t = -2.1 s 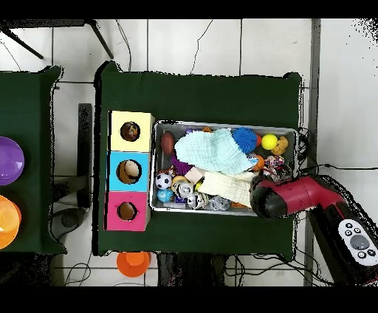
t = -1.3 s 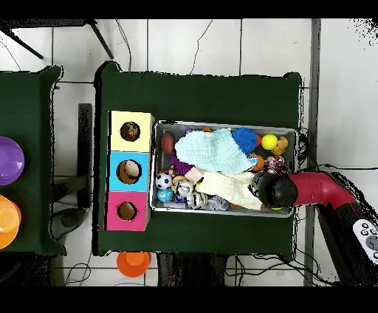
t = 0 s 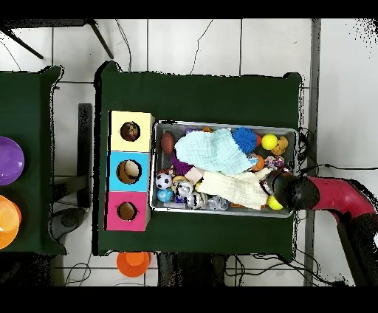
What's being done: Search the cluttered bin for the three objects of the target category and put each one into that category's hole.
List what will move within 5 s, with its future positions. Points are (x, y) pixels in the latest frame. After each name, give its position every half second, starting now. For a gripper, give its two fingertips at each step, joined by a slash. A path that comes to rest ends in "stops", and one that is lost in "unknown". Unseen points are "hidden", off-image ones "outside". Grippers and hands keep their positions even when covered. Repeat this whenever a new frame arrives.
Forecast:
pink and white candy wrapper: (275, 163) (275, 163) (275, 161) (278, 160) (283, 159) (288, 157) (293, 152) (292, 154) (288, 160) (286, 163) (284, 165)
gripper: (263, 179)/(271, 172) (261, 176)/(269, 170) (261, 171)/(269, 165) (263, 167)/(272, 160) (267, 162)/(276, 156) (271, 157)/(280, 151) (276, 152)/(285, 145) (274, 154)/(282, 147) (274, 159)/(282, 152) (274, 165)/(282, 158) (271, 169)/(279, 162)

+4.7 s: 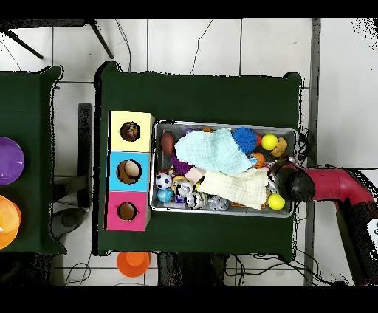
pink and white candy wrapper: (285, 164) (284, 165) (283, 166) (282, 166) (284, 175) (274, 180) (249, 178) (211, 176) (161, 169) (131, 165) (127, 166)
gripper: (273, 167)/(280, 160) (272, 169)/(278, 163) (274, 167)/(274, 167) (272, 167)/(272, 167) (273, 177)/(273, 177) (265, 183)/(265, 183) (238, 180)/(238, 180) (212, 178)/(212, 178) (164, 163)/(164, 163) (131, 162)/(131, 162) (135, 166)/(135, 166)

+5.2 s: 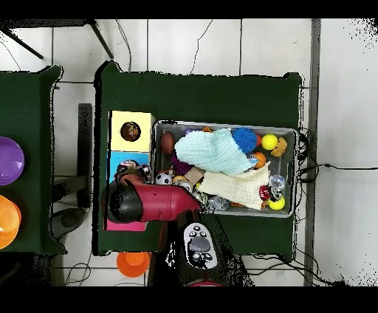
pink and white candy wrapper: (128, 167) (129, 167) (128, 166) (130, 158) (132, 144) (135, 128) (138, 125) (137, 125) (135, 124) (135, 122) (131, 124)
gripper: (137, 166)/(137, 166) (136, 166)/(136, 166) (135, 166)/(135, 166) (138, 158)/(138, 158) (140, 143)/(140, 143) (145, 127)/(145, 127) (147, 125)/(147, 125) (144, 123)/(144, 123) (143, 122)/(143, 122) (141, 118)/(141, 118) (136, 119)/(136, 119)

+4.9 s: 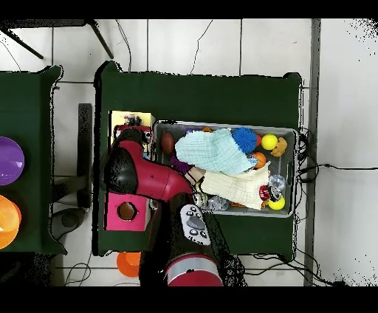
pink and white candy wrapper: (133, 122) (124, 129) (124, 129) (124, 129) (125, 129) (129, 131) (131, 132) (131, 132) hidden hidden hidden
gripper: (138, 118)/(138, 118) (126, 131)/(126, 131) (128, 130)/(128, 130) (128, 130)/(128, 130) (129, 130)/(129, 130) (135, 133)/(135, 133) (137, 134)/(137, 134) (137, 134)/(137, 134) (136, 133)/(136, 132) (131, 130)/(139, 128) (133, 130)/(137, 130)

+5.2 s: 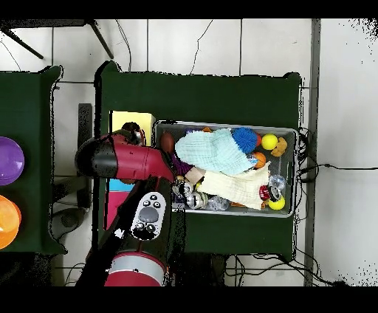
gripper: (134, 131)/(137, 130) (137, 135)/(137, 135) (136, 135)/(136, 135) (135, 136)/(135, 136) (146, 141)/(146, 141) (170, 152)/(170, 152) (201, 158)/(201, 158) (210, 165)/(222, 164) (202, 163)/(213, 160) (195, 159)/(207, 156) (200, 160)/(211, 156)

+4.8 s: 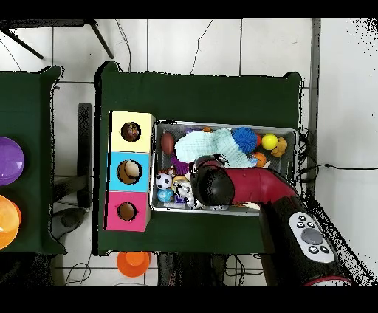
light blue cloth: (213, 151) (213, 151) (213, 152) (212, 152) (211, 153) (211, 154) (214, 156) (222, 163) (224, 165) (223, 175) (220, 188)
gripper: (200, 160)/(211, 156) (200, 164)/(210, 159) (192, 171)/(201, 166) (191, 171)/(201, 165) (196, 169)/(196, 169) (196, 168)/(196, 168) (216, 174)/(216, 174) (233, 182)/(233, 182) (231, 175)/(231, 175) (227, 189)/(227, 189) (219, 204)/(219, 204)

